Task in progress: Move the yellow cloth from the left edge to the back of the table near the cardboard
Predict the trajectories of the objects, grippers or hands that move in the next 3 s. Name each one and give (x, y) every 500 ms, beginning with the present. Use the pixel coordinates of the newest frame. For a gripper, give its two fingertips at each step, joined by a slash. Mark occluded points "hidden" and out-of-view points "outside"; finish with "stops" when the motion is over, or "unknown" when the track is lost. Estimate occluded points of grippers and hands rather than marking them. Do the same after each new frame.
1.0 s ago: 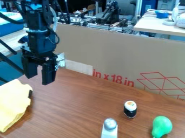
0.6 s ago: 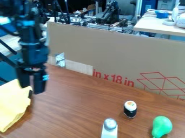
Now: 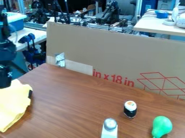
yellow cloth: (3, 103) (3, 103) (3, 103) (9, 98) (46, 84) (64, 83) (65, 85)
black robot gripper: (0, 82)/(4, 87) outside (0, 106)/(4, 112) (0, 99)/(11, 105) (39, 79)/(49, 84) (53, 75)/(63, 80) (46, 66)/(59, 71)

